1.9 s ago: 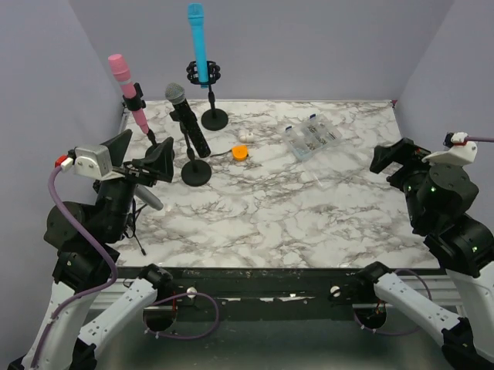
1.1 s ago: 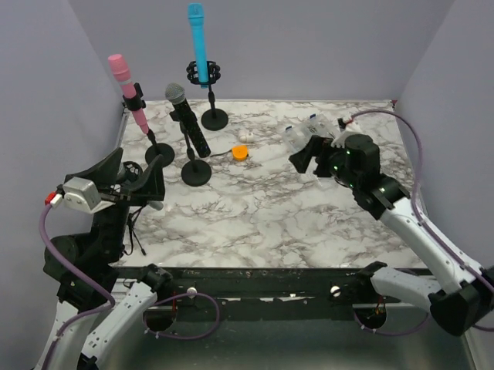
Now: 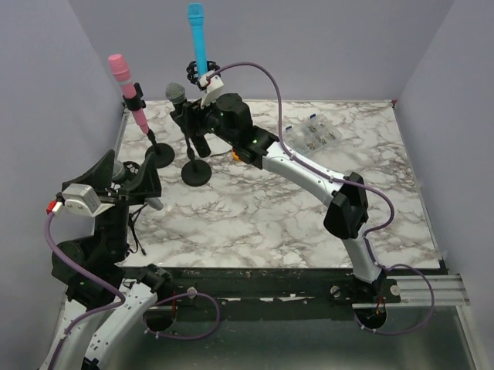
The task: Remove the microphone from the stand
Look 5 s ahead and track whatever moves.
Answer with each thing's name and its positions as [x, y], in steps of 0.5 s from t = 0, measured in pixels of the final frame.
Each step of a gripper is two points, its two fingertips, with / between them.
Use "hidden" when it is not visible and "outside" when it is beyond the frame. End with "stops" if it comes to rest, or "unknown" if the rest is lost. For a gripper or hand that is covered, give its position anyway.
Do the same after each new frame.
black microphone with silver mesh head: [188, 121] [201, 126] [238, 149] [260, 164] [253, 158] [252, 157] hidden [242, 160] [242, 157] stops
black round-base stand with clip: [191, 153] [195, 153] [225, 177] [242, 191] [242, 188] [242, 187] [241, 187] stops
robot's left gripper: [115, 148]/[153, 151] [130, 143]/[167, 148] [180, 138]/[211, 156] [225, 146]/[244, 170] [223, 144]/[241, 167] [220, 147]/[238, 176] [209, 143]/[231, 167] [219, 145]/[239, 169] [228, 151]/[243, 174] [227, 148]/[238, 166] [231, 153]/[236, 163]
robot's right gripper: [175, 120]/[192, 111] [190, 131]/[200, 122] [240, 162]/[247, 151] [252, 175]/[255, 162] [248, 167]/[254, 153] [235, 158]/[261, 143] [227, 152]/[255, 144] [239, 151]/[249, 146] [236, 150]/[245, 143] stops

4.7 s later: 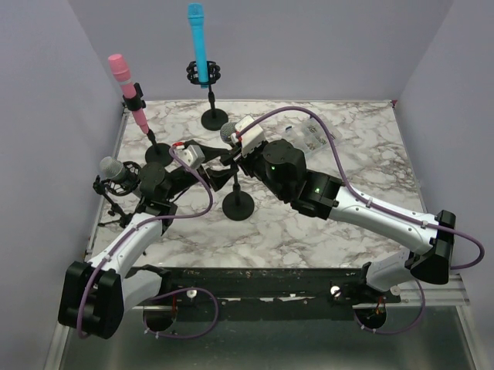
black microphone with silver mesh head: [241, 156] [241, 153] [242, 151] [288, 130] [341, 150] [326, 189] [321, 202] [317, 217] [315, 227] stops
robot's left gripper: [228, 151]/[238, 167] [233, 157]/[234, 160] [236, 154]/[238, 161] [237, 154]/[240, 161] [235, 151]/[238, 157] [233, 150]/[238, 158] [227, 142]/[238, 159] [214, 132]/[234, 155] [173, 110]/[204, 124] [167, 117]/[199, 131] [172, 118]/[204, 136]
robot's right gripper: [234, 150]/[243, 142] [234, 151]/[243, 143] [236, 146]/[245, 138] [271, 114]/[284, 108] [337, 153]/[350, 154] [318, 180]/[328, 180] [322, 189]/[331, 190] [311, 208]/[320, 209] [310, 215]/[319, 216] [306, 216]/[323, 217] [291, 185]/[317, 188]

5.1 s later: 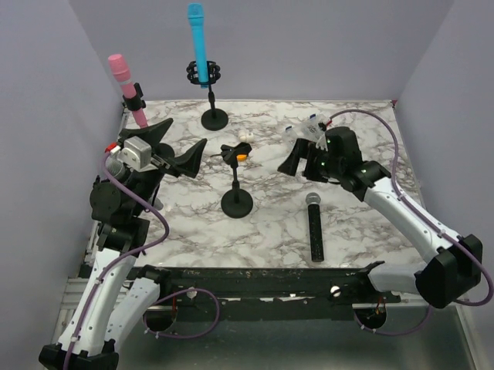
black round-base stand with clip: [236, 183] [236, 183] [236, 185] [236, 189] [243, 184] [255, 166] [265, 151] [269, 146] stops
robot's left gripper: [173, 118]/[205, 136] [176, 118]/[206, 136] [177, 118]/[208, 137] [177, 118]/[208, 137] [176, 118]/[207, 136] [177, 118]/[207, 137] [173, 117]/[203, 134] [177, 116]/[206, 135] [192, 124]/[221, 148] [163, 150]/[196, 165] [92, 186]/[130, 174]
robot's right gripper: [278, 169]/[300, 174] [236, 155]/[247, 161] [231, 149]/[238, 154] [233, 161]/[238, 164] [233, 170]/[238, 173] [241, 150]/[246, 153] [269, 120]/[273, 125] [268, 117]/[281, 131] [295, 144]/[314, 153] [267, 179]/[285, 181] [268, 180]/[286, 179]

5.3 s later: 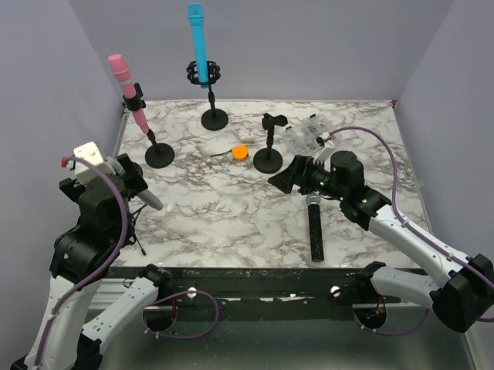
silver microphone: [132, 183] [132, 182] [130, 179] hidden [51, 133] [196, 148] [268, 211] [286, 226] [298, 224] [294, 223] [293, 223]
robot's left gripper: [94, 181]/[128, 166] [101, 178]/[123, 164] [100, 168]/[116, 160] [54, 152]/[73, 141] [7, 129]/[29, 115] [202, 133]/[215, 136] [262, 181]/[272, 183] [280, 200]/[290, 200] [288, 198]/[299, 198] [284, 200]/[299, 200] [278, 197]/[302, 197]
robot's right gripper: [270, 180]/[287, 179] [271, 180]/[289, 179] [271, 181]/[289, 180] [270, 181]/[288, 180] [269, 181]/[287, 181] [277, 183]/[295, 178] [270, 212]/[282, 205] [314, 182]/[334, 184] [322, 184]/[343, 188] stops

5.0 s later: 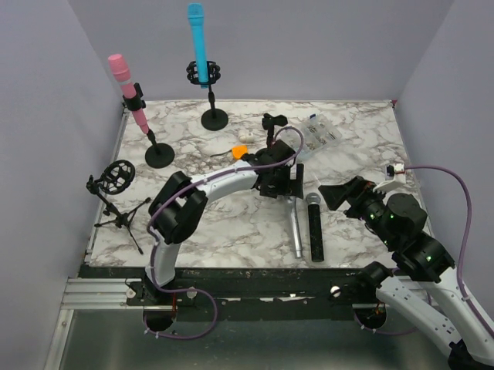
black tripod stand with shock mount: [119, 203] [119, 203] [119, 203] [119, 203] [119, 203] [119, 203] [125, 204] [139, 206] [161, 200] [193, 184] [215, 170]
robot's left gripper: [278, 197]/[302, 197] [238, 183]/[265, 191] [124, 184]/[161, 179] [62, 182]/[93, 155] [79, 198]/[89, 164] [90, 211]/[94, 179] [93, 201]/[94, 183] [101, 199]/[101, 185] [146, 191]/[149, 178] [193, 186]/[196, 173] [209, 173]/[211, 159]
robot's right gripper: [321, 186]/[341, 190] [315, 186]/[336, 191] [302, 190]/[322, 192] [300, 190]/[320, 192] [300, 191]/[320, 193] [293, 185]/[314, 187] [292, 188]/[312, 190] [290, 193]/[310, 194] [280, 199]/[299, 200] [262, 213]/[280, 212] [257, 216]/[276, 215]

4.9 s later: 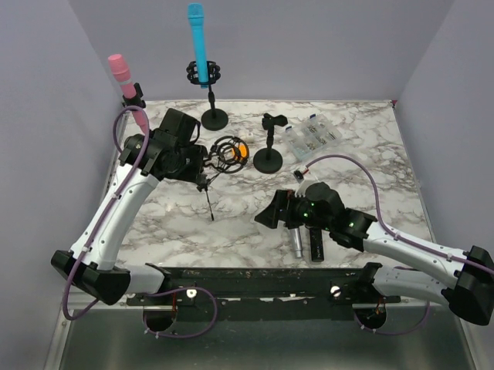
black tripod stand with shock mount: [215, 171] [216, 166] [213, 161] [209, 158] [208, 158] [208, 158] [208, 158] [209, 158] stops
robot's left gripper: [205, 173]/[207, 159] [225, 166]/[226, 153] [212, 160]/[212, 147] [196, 166]/[204, 138] [157, 155]/[179, 134] [184, 170]/[209, 174] [193, 173]/[212, 178] [197, 170]/[209, 172] [198, 173]/[205, 173] [203, 172]/[204, 172] [204, 170]/[204, 170]
robot's right gripper: [256, 217]/[275, 215] [257, 214]/[277, 213] [258, 213]/[278, 212] [258, 211]/[279, 210] [259, 212]/[279, 211] [262, 214]/[282, 213] stops

